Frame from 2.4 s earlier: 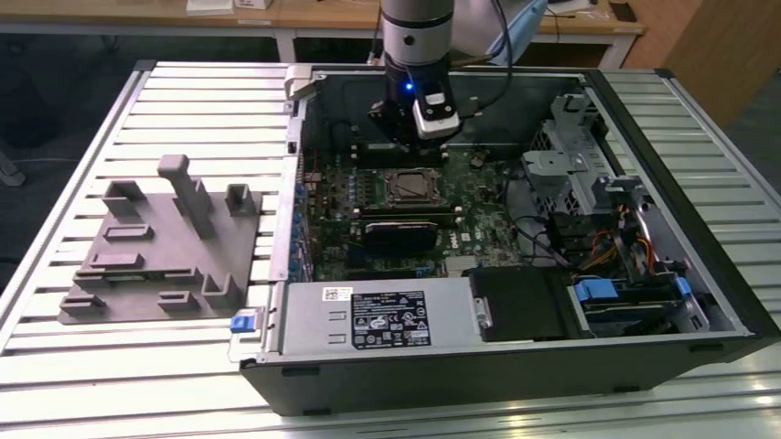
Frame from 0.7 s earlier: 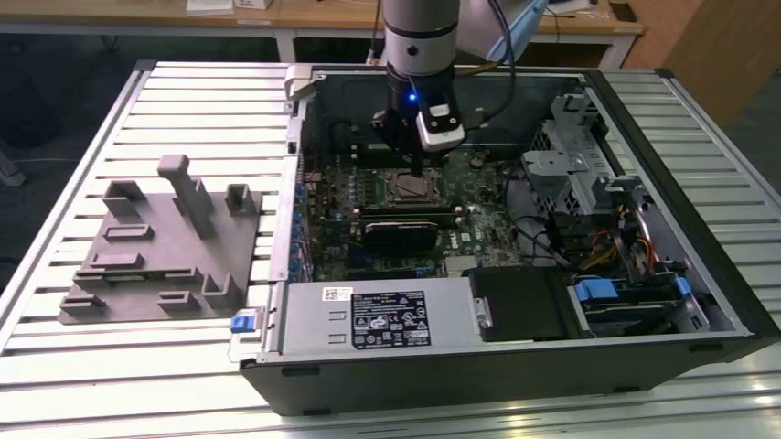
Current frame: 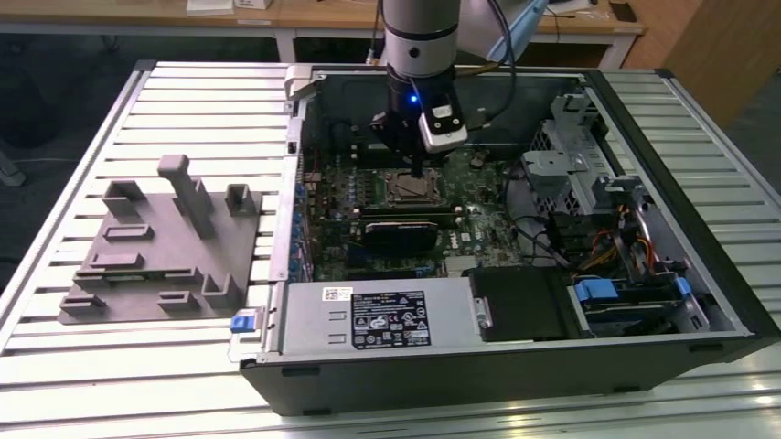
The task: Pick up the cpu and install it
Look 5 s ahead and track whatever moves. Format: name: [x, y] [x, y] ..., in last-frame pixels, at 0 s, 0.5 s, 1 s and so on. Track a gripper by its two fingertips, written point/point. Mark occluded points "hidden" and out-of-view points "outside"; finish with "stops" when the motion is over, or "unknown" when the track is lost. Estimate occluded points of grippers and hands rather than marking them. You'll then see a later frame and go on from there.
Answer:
gripper: [417, 178]/[417, 178] [417, 179]/[417, 179] [417, 180]/[417, 180] [418, 179]/[417, 178] [418, 176]/[418, 176] [418, 175]/[418, 175] [418, 176]/[418, 176] [419, 180]/[419, 180] [420, 186]/[419, 185] [421, 191]/[420, 191] [421, 195]/[420, 195]

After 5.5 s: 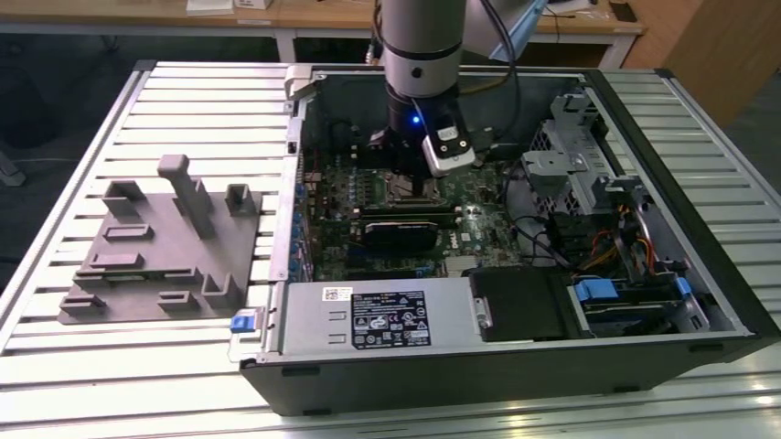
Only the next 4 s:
gripper: [418, 197]/[417, 197] [413, 198]/[412, 198] [407, 200]/[407, 200] [404, 200]/[404, 200] [404, 201]/[403, 201] [402, 202]/[402, 202] stops

